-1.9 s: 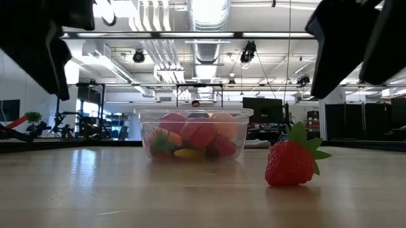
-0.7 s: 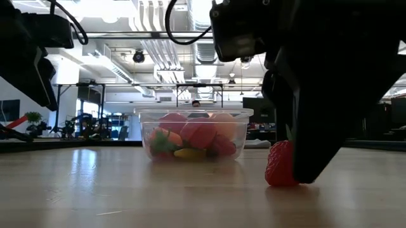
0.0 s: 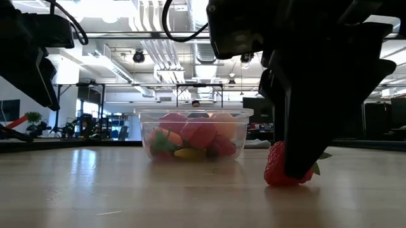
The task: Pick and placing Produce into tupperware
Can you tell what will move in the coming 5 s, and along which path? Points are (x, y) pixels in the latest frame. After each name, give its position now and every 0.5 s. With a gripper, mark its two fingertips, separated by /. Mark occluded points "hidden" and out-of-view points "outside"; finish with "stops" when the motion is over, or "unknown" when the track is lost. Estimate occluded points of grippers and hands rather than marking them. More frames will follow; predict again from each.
red toy strawberry: (292, 160) (287, 160) (285, 160) (209, 63) hidden hidden hidden hidden hidden hidden hidden
robot's left gripper: (56, 108)/(47, 104) (56, 108)/(47, 104) (56, 108)/(47, 104) (57, 108)/(49, 104) (57, 106)/(47, 101) (80, 72)/(70, 60) (73, 59)/(55, 35) (69, 32)/(42, 0) outside (96, 29)/outside outside
robot's right gripper: (291, 170)/(281, 163) (284, 168)/(278, 164) (281, 167)/(280, 164) (201, 65)/(214, 74) (187, 77)/(203, 87) (163, 23)/(178, 40) (209, 33)/(221, 49) outside/(260, 6) outside outside outside

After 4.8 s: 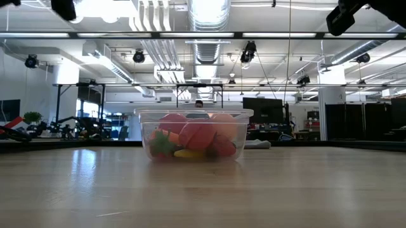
robot's left gripper: outside outside outside outside outside outside outside (102, 20)/outside (107, 60)/(96, 40) (108, 63)/(101, 44) (108, 65)/(103, 47)
robot's right gripper: outside outside outside outside outside outside outside outside outside outside/(315, 6) outside/(315, 8)

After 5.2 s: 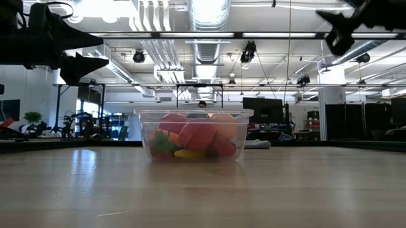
robot's right gripper: outside/(315, 16) outside/(331, 2) (342, 2)/(325, 23) (345, 29)/(327, 46) (344, 37)/(327, 55) stops

